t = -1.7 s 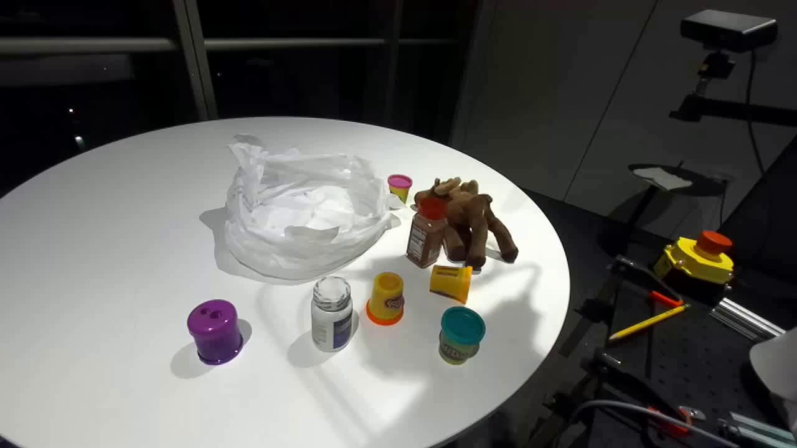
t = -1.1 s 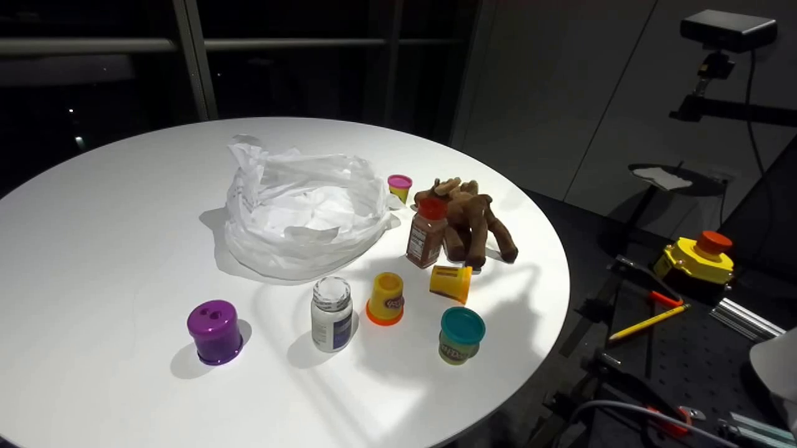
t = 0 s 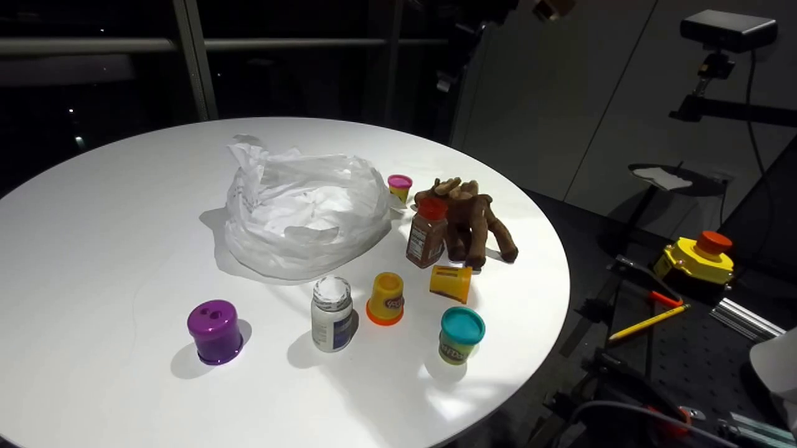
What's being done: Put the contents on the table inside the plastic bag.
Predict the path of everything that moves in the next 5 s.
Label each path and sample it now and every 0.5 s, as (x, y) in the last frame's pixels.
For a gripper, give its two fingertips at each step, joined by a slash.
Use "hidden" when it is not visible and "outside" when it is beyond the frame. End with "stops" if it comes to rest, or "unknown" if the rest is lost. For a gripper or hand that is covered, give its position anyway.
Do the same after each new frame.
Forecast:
yellow tub with pink lid: (398, 189) (398, 189) (398, 189) (398, 187) (395, 165) (374, 139) (352, 162) (350, 186) (351, 195) stops
gripper: (446, 94)/(437, 107) (429, 153)/(417, 170) (415, 179)/(404, 197) (401, 188)/(393, 202) (396, 169)/(391, 178) (370, 129)/(363, 139) (347, 174)/(340, 185) (350, 183)/(343, 194) (347, 185)/(335, 204) (326, 149)/(299, 173) (297, 223)/(260, 269)

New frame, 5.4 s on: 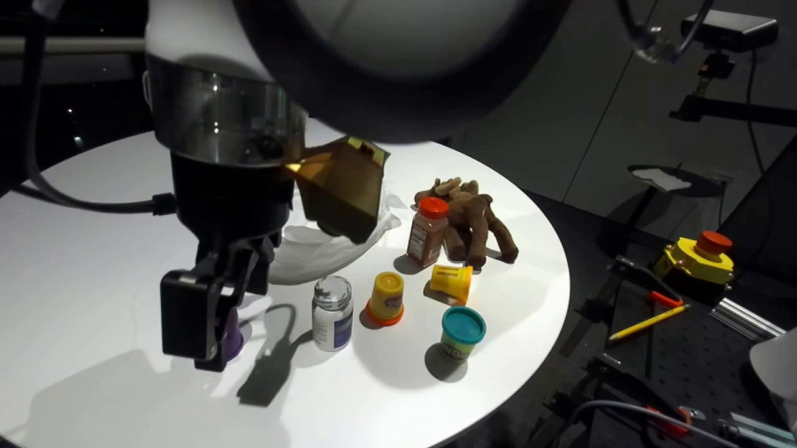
purple plastic cup: (215, 331) (215, 331) (213, 328) (193, 297) (224, 179) (271, 160) (310, 179) (301, 198) stops
gripper: (254, 292)/(214, 362) (226, 293)/(195, 363) (224, 303)/(204, 353) (197, 289)/(182, 320) (214, 156)/(198, 177) (308, 155)/(298, 169) (315, 175)/(304, 186) (306, 196)/(296, 209) (300, 140)/(277, 166) (324, 97)/(289, 111) (365, 170)/(328, 193)

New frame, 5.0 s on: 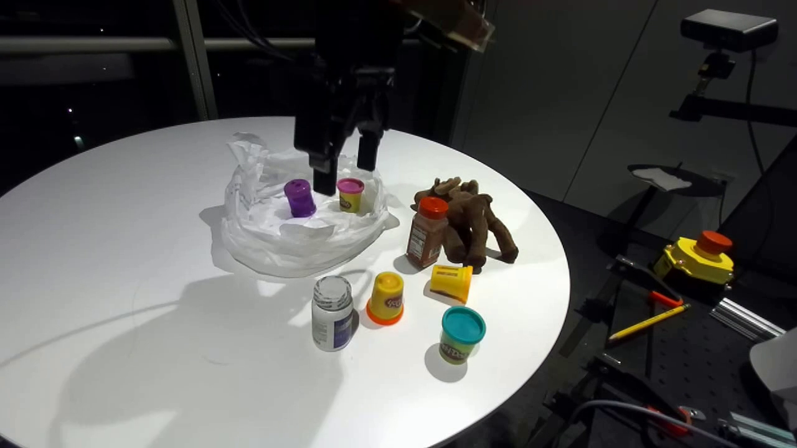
white pill bottle: (331, 315) (331, 315) (331, 315) (331, 315) (331, 310) (321, 245) (306, 159) (333, 173) (335, 188) (327, 186) (322, 188)
gripper: (365, 170)/(328, 193) (364, 238)/(334, 282) (353, 258)/(328, 315) (353, 264)/(331, 320) (337, 282)/(327, 305) (308, 220)/(294, 237) (316, 133)/(300, 143) (342, 152)/(328, 160) (343, 171)/(330, 179) (335, 165)/(323, 172) (329, 172)/(316, 180)

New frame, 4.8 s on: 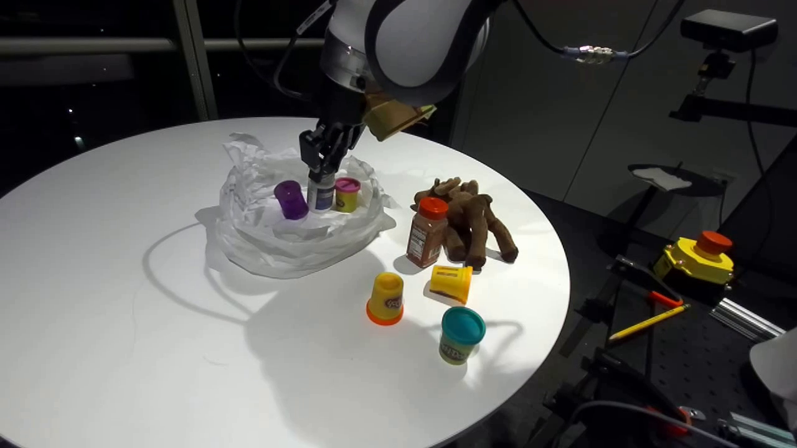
yellow tub with orange lid: (386, 300) (386, 300) (386, 300) (386, 300) (386, 300) (386, 300) (386, 300) (386, 300) (386, 300) (387, 288) (372, 243)
gripper: (329, 171)/(316, 179) (332, 167)/(319, 177) (333, 152)/(302, 173) (340, 124)/(300, 140) (397, 115)/(356, 132) (422, 182)/(388, 207) (418, 218)/(393, 252) (406, 253)/(386, 293) (401, 263)/(384, 304) (388, 272)/(378, 293) (373, 229)/(364, 243)

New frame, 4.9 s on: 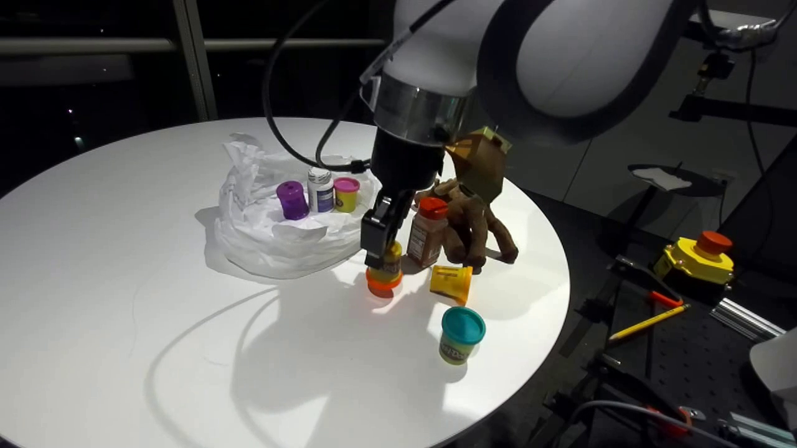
yellow tub with orange lid: (385, 265) (338, 182) (325, 182) (327, 207) (334, 210) stops
gripper: (382, 251)/(374, 265) (336, 163)/(323, 175) (324, 166)/(312, 176) (325, 196)/(314, 206) (334, 197)/(324, 206) (336, 175)/(313, 193) (395, 112)/(362, 125) (443, 147)/(412, 155) (453, 192)/(424, 205) (451, 213)/(429, 227) (441, 209)/(428, 218)

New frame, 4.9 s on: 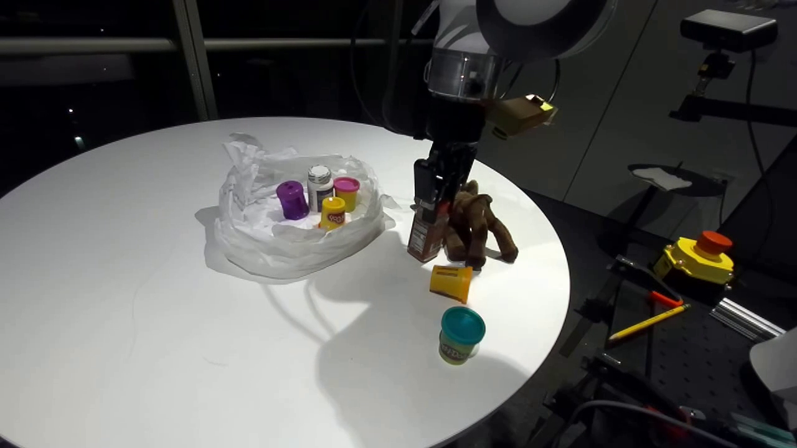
spice jar with red cap: (428, 228) (387, 205) (345, 183) (308, 174) (279, 192) (277, 206) stops
gripper: (443, 212)/(431, 221) (423, 164)/(410, 173) (366, 105)/(349, 111) (320, 161)/(304, 170) (293, 173)/(276, 183) (292, 195)/(276, 206) (282, 146)/(245, 166) (339, 102)/(303, 117) (432, 147)/(408, 168) (473, 236)/(465, 280) (477, 283)/(479, 341)

